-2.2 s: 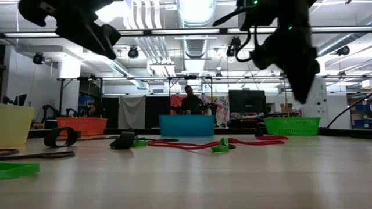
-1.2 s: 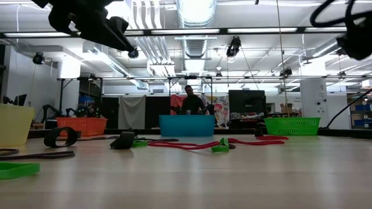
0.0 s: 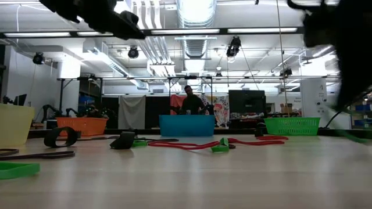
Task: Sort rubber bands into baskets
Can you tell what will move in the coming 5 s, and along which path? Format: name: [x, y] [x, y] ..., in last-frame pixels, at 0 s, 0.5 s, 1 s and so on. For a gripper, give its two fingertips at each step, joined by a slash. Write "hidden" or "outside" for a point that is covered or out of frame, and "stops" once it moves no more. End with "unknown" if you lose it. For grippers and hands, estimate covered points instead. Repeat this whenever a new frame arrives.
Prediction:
green rubber band: [350, 124] [227, 76] [189, 58] [186, 54] [183, 52] [154, 72] [109, 94] [90, 110] [86, 117] hidden hidden
robot's left gripper: [143, 35]/[136, 32] [156, 32]/[150, 26] [178, 50]/[173, 42] [194, 53]/[191, 46] [189, 56]/[189, 56] [167, 63]/[167, 63] [110, 86]/[110, 86] [86, 110]/[86, 110] [82, 110]/[85, 112] [116, 82]/[119, 82] [117, 38]/[115, 32]
robot's right gripper: [336, 106]/[336, 106] [210, 57]/[210, 57] [185, 45]/[185, 45] [182, 38]/[182, 38] [182, 40]/[182, 40] [185, 47]/[185, 51] [186, 53]/[188, 59] [187, 55]/[188, 59] [188, 59]/[190, 63] [188, 58]/[189, 62] [188, 43]/[188, 50]

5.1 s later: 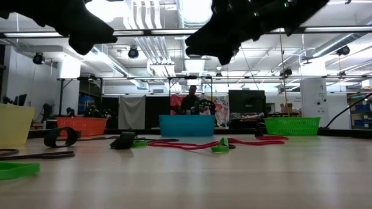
wide black rubber band: [76, 135] [76, 135] [76, 135] [76, 135] [76, 135] [75, 135] [74, 135] [79, 134] [116, 86] [142, 48] [147, 47]
robot's left gripper: [115, 40]/[113, 34] [91, 85]/[93, 83] [88, 109]/[91, 109] [98, 111]/[100, 112] [81, 115]/[83, 118] [76, 128]/[79, 131] [74, 133]/[77, 136] [76, 135]/[76, 135] [122, 98]/[122, 98] [138, 42]/[138, 42] [142, 47]/[142, 47]
robot's right gripper: [186, 42]/[187, 49] [201, 60]/[202, 63] [215, 75]/[216, 76] [216, 79]/[218, 80] [229, 94]/[231, 95] [225, 94]/[227, 95] [225, 95]/[227, 95] [224, 94]/[225, 95] [199, 82]/[200, 84] [180, 44]/[180, 46] [173, 46]/[172, 43]

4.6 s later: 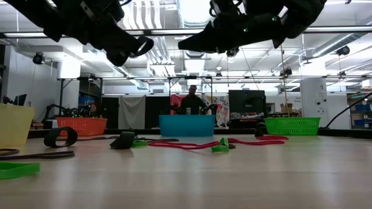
wide black rubber band: [142, 46] [148, 48] [153, 45] [156, 45] [168, 54] [184, 83] [188, 103] [194, 103] [192, 102] [190, 101] [188, 102]
robot's left gripper: [139, 45]/[139, 45] [144, 45]/[144, 45] [150, 41]/[150, 41] [155, 40]/[155, 40] [157, 47]/[155, 43] [145, 73]/[144, 63] [140, 79]/[140, 70] [140, 80]/[140, 71] [131, 89]/[131, 80] [140, 78]/[141, 68] [159, 27]/[159, 13]
robot's right gripper: [179, 44]/[179, 45] [173, 48]/[171, 44] [163, 45]/[160, 42] [161, 44]/[158, 40] [162, 46]/[162, 46] [195, 89]/[195, 88] [194, 95]/[195, 95] [194, 95]/[199, 94] [198, 101]/[205, 100] [192, 92]/[199, 94] [189, 91]/[195, 93]

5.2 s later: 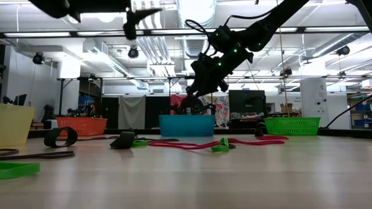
robot's left gripper: [162, 6]/outside outside [164, 9]/outside [131, 74]/[133, 70] [119, 86]/[118, 83] [135, 80]/[134, 75] [150, 72]/[149, 67] [149, 77]/[149, 69] [135, 91]/[134, 85] [143, 85]/[142, 81] [142, 88]/[138, 87]
robot's right gripper: [190, 93]/[196, 95] [191, 95]/[197, 97] [194, 97]/[200, 99] [209, 96]/[212, 99] [242, 114]/[240, 115] [259, 124]/[257, 123] [246, 125]/[244, 122] [240, 113]/[236, 110] [237, 108]/[235, 106] [233, 127]/[233, 124] [258, 126]/[257, 127]

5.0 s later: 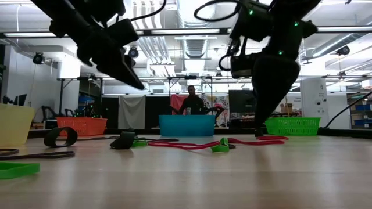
thin black rubber band: [154, 140] [154, 140] [154, 140] [154, 140] [154, 140] [154, 140] [154, 140] [152, 132] [149, 118] [144, 122] [139, 130]
robot's left gripper: [142, 88]/[138, 87] [140, 90]/[134, 91] [125, 87]/[109, 81] [105, 97]/[93, 89] [119, 110]/[112, 107] [126, 115]/[119, 112] [129, 139]/[125, 138] [127, 145]/[125, 146] [133, 107]/[133, 107] [140, 28]/[140, 28] [130, 46]/[130, 46]
robot's right gripper: [258, 126]/[257, 127] [246, 120]/[248, 121] [246, 107]/[242, 107] [231, 91]/[229, 92] [260, 110]/[258, 107] [256, 117]/[254, 114] [256, 118]/[254, 114] [256, 118]/[254, 114] [249, 117]/[247, 113] [208, 98]/[209, 95] [208, 94]/[208, 92]

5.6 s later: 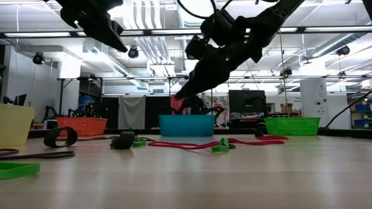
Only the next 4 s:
thin black rubber band: [133, 140] [133, 140] [133, 140] [136, 131] [139, 120] [169, 114] [218, 111] [266, 108] [288, 110]
robot's left gripper: [125, 51]/[125, 51] [124, 50]/[124, 50] [125, 52]/[125, 52] [126, 52]/[126, 52] [131, 49]/[131, 49] [137, 45]/[137, 45] [140, 45]/[140, 45] [144, 39]/[144, 39] [144, 40]/[144, 40]
robot's right gripper: [177, 96]/[176, 97] [154, 119]/[155, 118] [147, 143]/[148, 140] [149, 154]/[149, 153] [146, 123]/[146, 123] [176, 86]/[176, 86] [247, 67]/[247, 67] [282, 93]/[282, 93] [293, 100]/[293, 100]

